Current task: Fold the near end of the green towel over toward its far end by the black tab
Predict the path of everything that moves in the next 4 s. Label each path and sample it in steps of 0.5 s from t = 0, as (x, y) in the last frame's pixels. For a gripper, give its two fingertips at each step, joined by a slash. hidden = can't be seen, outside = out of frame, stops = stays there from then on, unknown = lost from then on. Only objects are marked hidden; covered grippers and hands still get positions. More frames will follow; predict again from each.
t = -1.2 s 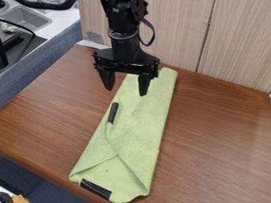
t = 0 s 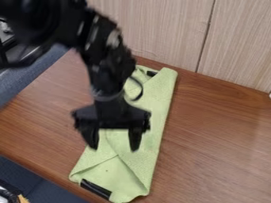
green towel with black tabs: (130, 135) (130, 135) (130, 135) (130, 135) (132, 133) (135, 124) (138, 111) (140, 109) (141, 109)
black robot gripper: (94, 149)/(134, 150) (77, 175)/(117, 176) (60, 201)/(100, 201) (73, 198)/(101, 201) (88, 187)/(102, 189) (102, 154)/(111, 156) (116, 116)/(124, 117) (124, 108)/(131, 109) (126, 110)/(133, 111)

